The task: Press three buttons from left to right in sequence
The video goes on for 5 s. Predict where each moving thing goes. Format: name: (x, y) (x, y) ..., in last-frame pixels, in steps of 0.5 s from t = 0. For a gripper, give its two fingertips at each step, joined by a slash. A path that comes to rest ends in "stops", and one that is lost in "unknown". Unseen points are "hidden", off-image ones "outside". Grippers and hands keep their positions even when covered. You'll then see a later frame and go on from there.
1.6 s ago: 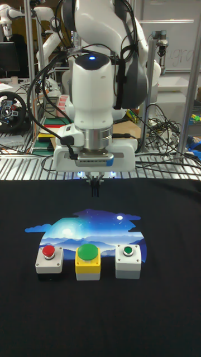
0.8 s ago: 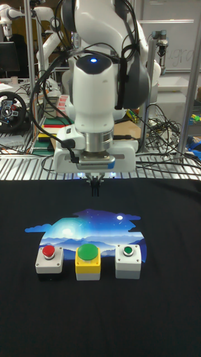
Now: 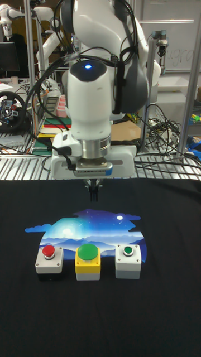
robot gripper: (92, 201)/(96, 201) (84, 207)/(88, 207) (76, 214)/(80, 214) (73, 217)/(77, 217) (73, 220)/(77, 220) (74, 223)/(78, 223) (74, 224)/(78, 225) (74, 226)/(78, 226) (74, 227)/(79, 228) stops

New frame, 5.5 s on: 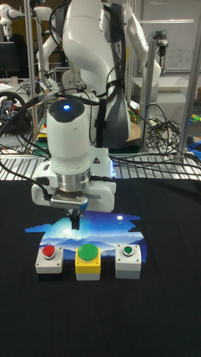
robot gripper: (73, 229)/(78, 230) (64, 235)/(68, 235) (52, 242)/(57, 242) (41, 249)/(45, 249) (44, 250)/(48, 250) (47, 250)/(51, 251) (46, 250)/(50, 250) (44, 249)/(48, 249) (45, 250)/(49, 250) stops

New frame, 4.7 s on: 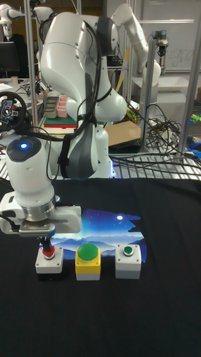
robot gripper: (45, 251)/(49, 251) (45, 252)/(49, 252) (45, 252)/(49, 252) (45, 253)/(49, 253) (45, 251)/(49, 251) (45, 249)/(49, 249) (51, 241)/(55, 241) (58, 232)/(62, 233) (64, 234)/(68, 235) (69, 236)/(73, 236) (77, 238)/(81, 238)

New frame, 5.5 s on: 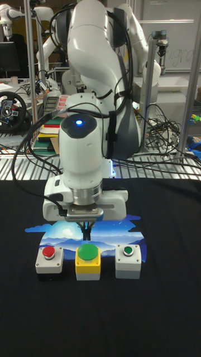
robot gripper: (85, 240)/(89, 240) (87, 243)/(91, 243) (87, 247)/(91, 247) (85, 251)/(89, 251) (85, 253)/(89, 253) stops

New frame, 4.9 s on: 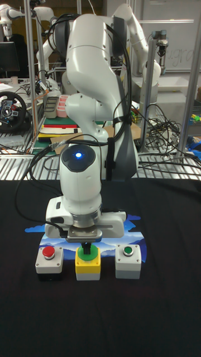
robot gripper: (85, 254)/(89, 254) (85, 254)/(89, 255) (85, 255)/(89, 255) (86, 253)/(90, 254) (88, 250)/(92, 250) (94, 247)/(97, 247) (99, 243)/(103, 243) (105, 240)/(109, 240) (110, 240)/(114, 240) (115, 241)/(120, 241) (118, 241)/(122, 241)

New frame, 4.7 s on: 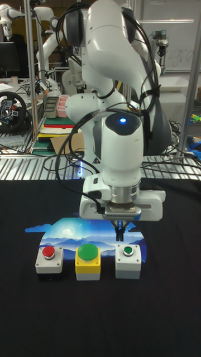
robot gripper: (118, 241)/(122, 241) (118, 241)/(122, 241) (118, 241)/(122, 241) (115, 240)/(126, 241) (109, 240)/(132, 241) (104, 240)/(138, 241) (105, 238)/(139, 239) (108, 235)/(142, 236) (108, 235)/(142, 234) (111, 236)/(145, 234) (123, 235)/(157, 235)

